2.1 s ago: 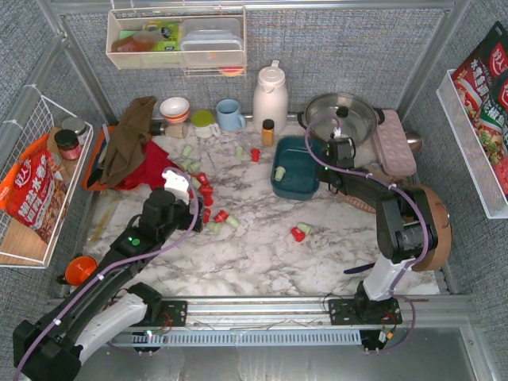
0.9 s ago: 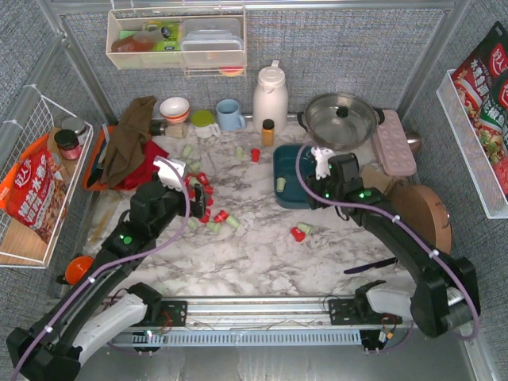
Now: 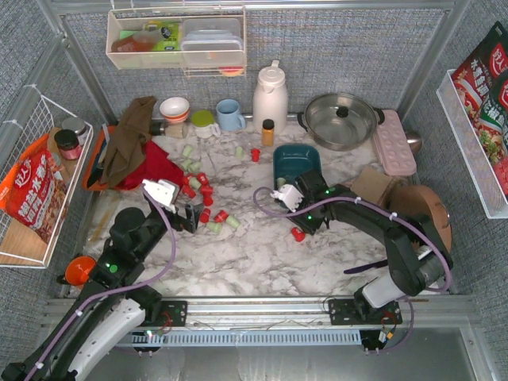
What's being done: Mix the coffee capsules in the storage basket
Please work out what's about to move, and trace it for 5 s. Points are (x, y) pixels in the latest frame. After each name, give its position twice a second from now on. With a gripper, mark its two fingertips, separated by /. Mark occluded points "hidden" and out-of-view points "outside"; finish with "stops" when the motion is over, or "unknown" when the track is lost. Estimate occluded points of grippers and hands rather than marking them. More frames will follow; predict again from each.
red coffee capsule: (298, 234) (298, 234) (298, 234) (298, 234) (298, 234) (298, 234) (297, 235) (295, 230) (293, 214) (303, 195) (307, 180)
robot's left gripper: (176, 190)/(204, 203) (177, 190)/(204, 203) (177, 190)/(204, 203) (176, 191)/(204, 202) (177, 191)/(204, 203) (175, 191)/(203, 202) (174, 190)/(202, 202) (174, 190)/(201, 201) (174, 190)/(201, 201) (176, 192)/(203, 203) (178, 189)/(205, 192)
robot's right gripper: (304, 230)/(308, 223) (301, 231)/(305, 223) (300, 221)/(304, 213) (299, 183)/(307, 178) (296, 184)/(310, 178) (293, 204)/(307, 196) (288, 233)/(301, 225) (287, 234)/(292, 230) (283, 215)/(289, 212) (297, 179)/(307, 176) (295, 177)/(320, 169)

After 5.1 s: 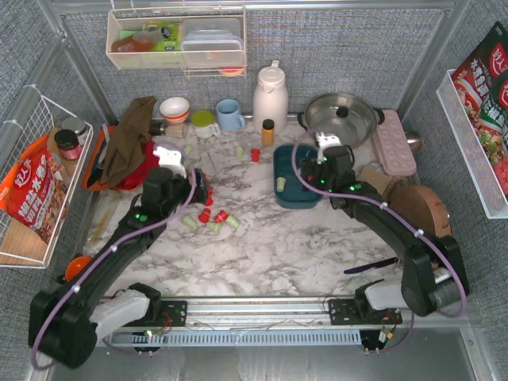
green coffee capsule: (239, 152) (239, 152) hidden hidden hidden hidden (304, 196) (310, 196) stops
robot's left gripper: (182, 183)/(209, 184) (216, 149)/(234, 151) (233, 141)/(246, 148) (237, 149)/(244, 153) (234, 149)/(240, 151) (274, 158)/(279, 161) (275, 157)/(288, 163) (251, 151)/(260, 152) (249, 150)/(259, 150) (254, 155)/(259, 156) (273, 154)/(280, 157)

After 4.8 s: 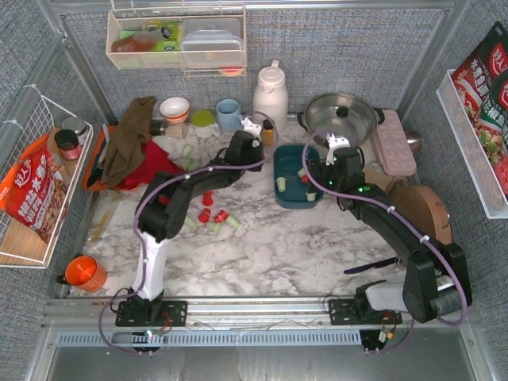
green coffee capsule: (214, 227) (214, 227) (214, 227) hidden hidden hidden hidden hidden (235, 220) hidden hidden
robot's left gripper: (258, 159)/(264, 160) (281, 160)/(289, 165) (265, 174)/(280, 180) (222, 206)/(239, 206) (207, 229)/(226, 228) (201, 231)/(222, 232) (208, 223)/(225, 225) (214, 218)/(226, 221) (236, 213)/(244, 225) (258, 212)/(265, 227) (252, 202)/(268, 229)
robot's right gripper: (309, 180)/(335, 176) (309, 178)/(336, 175) (307, 179)/(333, 176) (270, 213)/(287, 197) (253, 221)/(270, 204) (258, 227)/(274, 209) (261, 230)/(278, 211) (262, 225)/(280, 208) (253, 216)/(271, 206) (247, 223)/(259, 216) (265, 211)/(271, 209)

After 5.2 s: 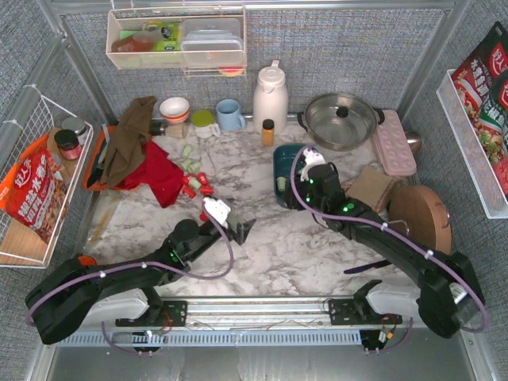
robot's left gripper: (234, 199)/(256, 217) (181, 217)/(207, 212) (168, 226)/(192, 214) (179, 225)/(194, 215) (182, 223)/(189, 218) (197, 197)/(206, 192) (251, 153)/(261, 152) (283, 154)/(299, 157) (257, 151)/(277, 152) (212, 186)/(232, 185) (188, 210)/(210, 207)
robot's right gripper: (284, 196)/(291, 194) (286, 179)/(307, 177) (298, 193)/(321, 189) (303, 193)/(326, 188) (304, 193)/(327, 188) (305, 193)/(328, 188) (316, 192)/(340, 190) (319, 191)/(342, 190) (317, 191)/(341, 190) (314, 192)/(338, 191) (313, 194)/(336, 192)

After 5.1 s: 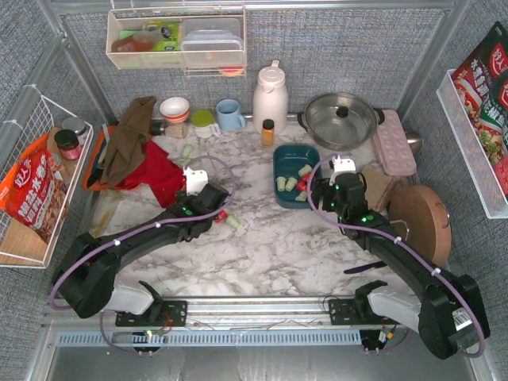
red coffee capsule: hidden hidden hidden hidden hidden (244, 197) (248, 200) (250, 205) hidden hidden (306, 193)
robot's left gripper: (187, 211)/(208, 207) (195, 213)/(211, 211) (199, 212)/(210, 211) (199, 212)/(210, 211) (202, 208)/(212, 207) (235, 197)/(244, 204) (251, 197)/(259, 205) (253, 199)/(261, 209) (227, 200)/(249, 215) (196, 206)/(220, 207) (202, 218)/(222, 221)
robot's right gripper: (313, 194)/(336, 192) (312, 193)/(335, 191) (310, 193)/(333, 191) (309, 193)/(332, 191) (305, 194)/(327, 191) (273, 195)/(290, 190) (250, 202)/(261, 198) (252, 203)/(255, 201) (265, 188)/(271, 186) (299, 177)/(307, 176) (294, 180)/(308, 177)

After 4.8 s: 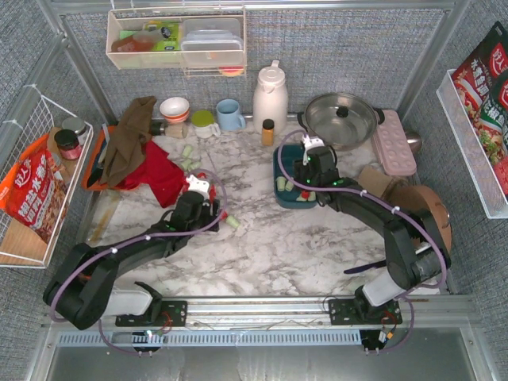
red coffee capsule: (221, 216) hidden (221, 216) (231, 208) hidden hidden (264, 187) (298, 177) hidden hidden hidden
green coffee capsule: (233, 221) (233, 221) (233, 221) (233, 221) (233, 221) (233, 221) hidden hidden hidden hidden (235, 211)
robot's left gripper: (200, 214)/(220, 217) (210, 215)/(225, 220) (218, 218)/(225, 221) (230, 204)/(236, 211) (238, 203)/(244, 209) (237, 200)/(246, 210) (220, 206)/(241, 222) (224, 212)/(245, 223) (223, 218)/(239, 227) (227, 218)/(242, 226) (232, 212)/(242, 218)
robot's right gripper: (295, 180)/(309, 177) (293, 182)/(307, 179) (285, 186)/(298, 182) (241, 197)/(257, 189) (233, 206)/(248, 199) (234, 205)/(241, 202) (265, 176)/(274, 174) (287, 168)/(308, 165) (288, 170)/(310, 167) (279, 179)/(300, 173) (261, 199)/(279, 191)

